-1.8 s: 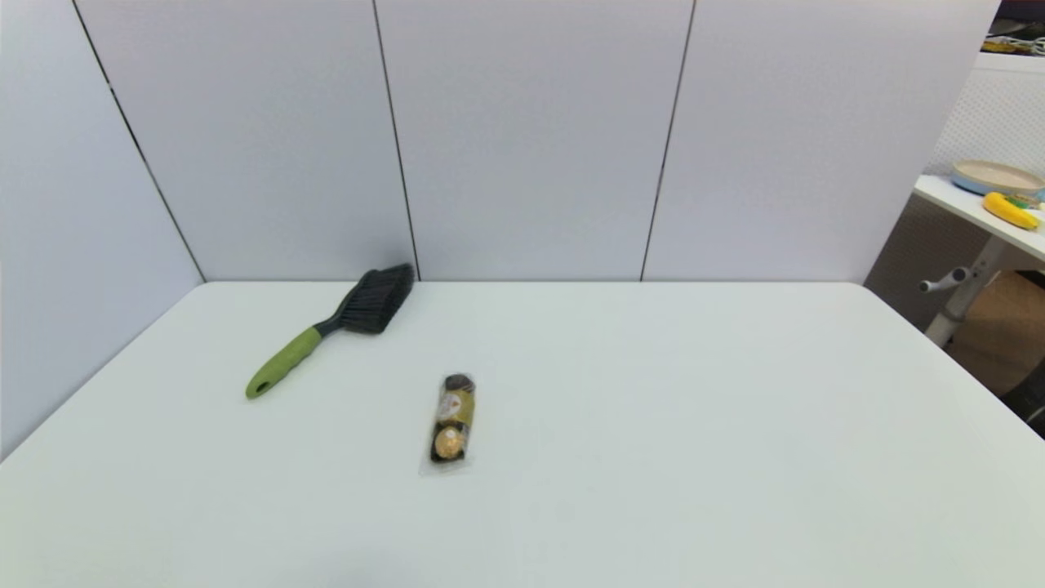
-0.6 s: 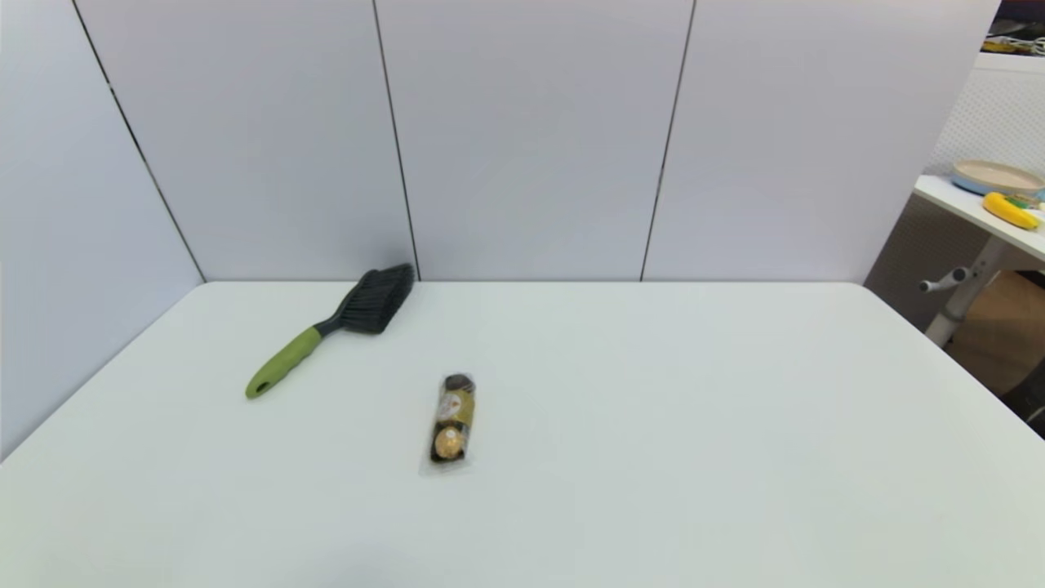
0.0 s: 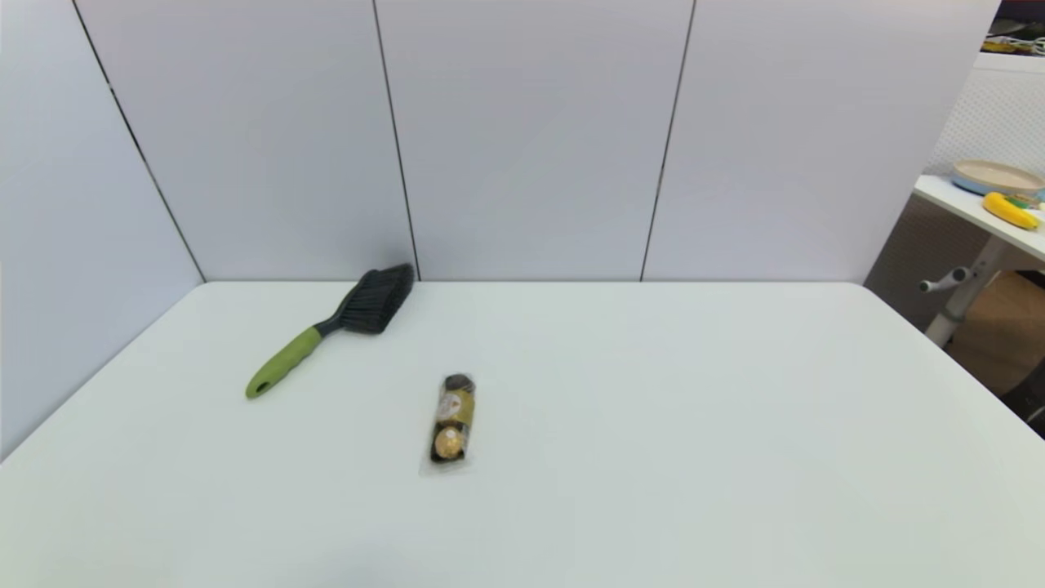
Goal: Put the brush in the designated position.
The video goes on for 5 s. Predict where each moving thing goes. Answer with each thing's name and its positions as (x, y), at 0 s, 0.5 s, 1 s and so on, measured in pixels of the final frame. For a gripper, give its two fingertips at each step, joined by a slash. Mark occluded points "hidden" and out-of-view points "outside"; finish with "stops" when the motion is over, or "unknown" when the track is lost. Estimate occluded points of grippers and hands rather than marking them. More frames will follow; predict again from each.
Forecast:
robot's left gripper: outside outside outside/(67, 385) (61, 258)/(175, 266) (138, 235)/(231, 255) (222, 247)/(274, 281) (252, 305)/(291, 329) (265, 319)/(301, 347) (279, 323)/(316, 351) (283, 325)/(323, 348) (286, 328)/(325, 350)

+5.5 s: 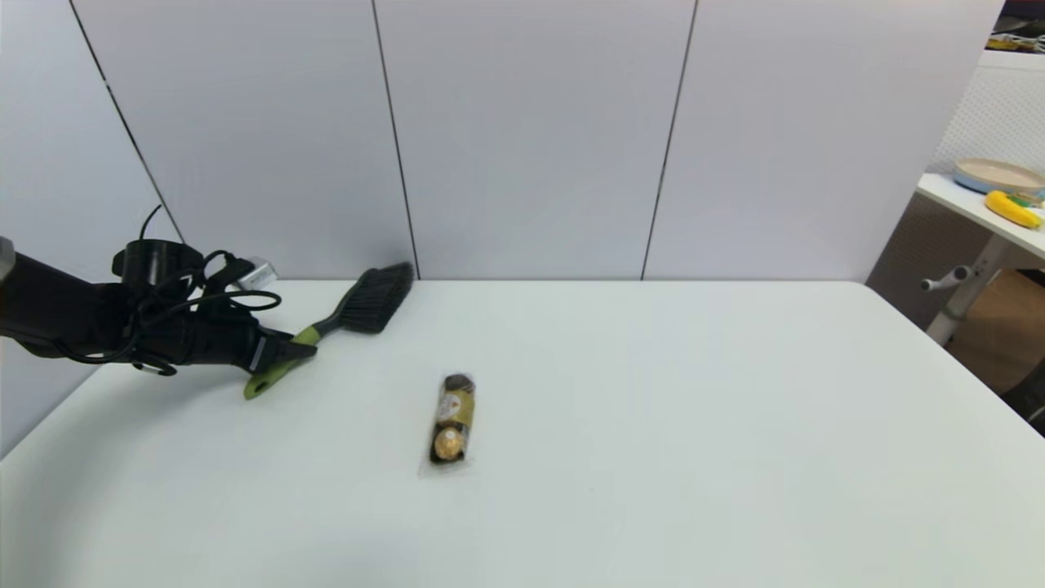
hand brush with green handle: (336, 325) (335, 319) (327, 271) (364, 182) (532, 148) (605, 198) (548, 271) (534, 367) (549, 442) (571, 462) (580, 461)
robot's left gripper: (296, 336)/(318, 349) (304, 344)/(313, 350) (285, 296)/(295, 303) (297, 195)/(309, 205) (433, 170)/(443, 188) (529, 223)/(549, 246) (490, 271)/(519, 273) (527, 431)/(556, 425) (548, 488)/(577, 486) (567, 500)/(594, 499) (576, 504)/(602, 503)

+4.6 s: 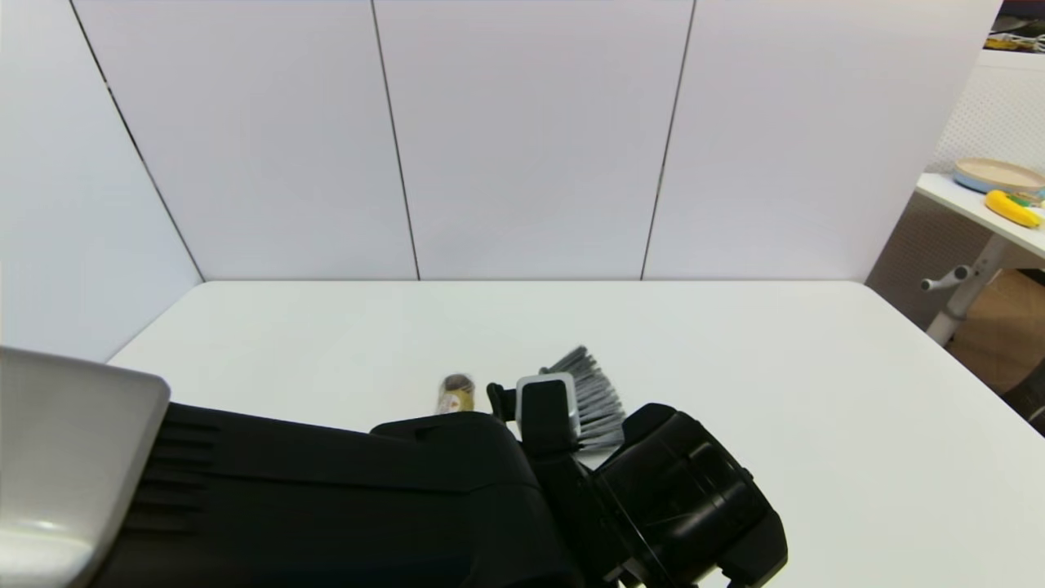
robot's left gripper: (568, 502)/(595, 501) (577, 506)/(603, 505) (580, 514)/(609, 513) (559, 509)/(636, 513) (521, 411)/(633, 430) (278, 174)/(405, 230) (115, 232)/(197, 342) (78, 399)/(167, 476) (45, 543)/outside outside outside

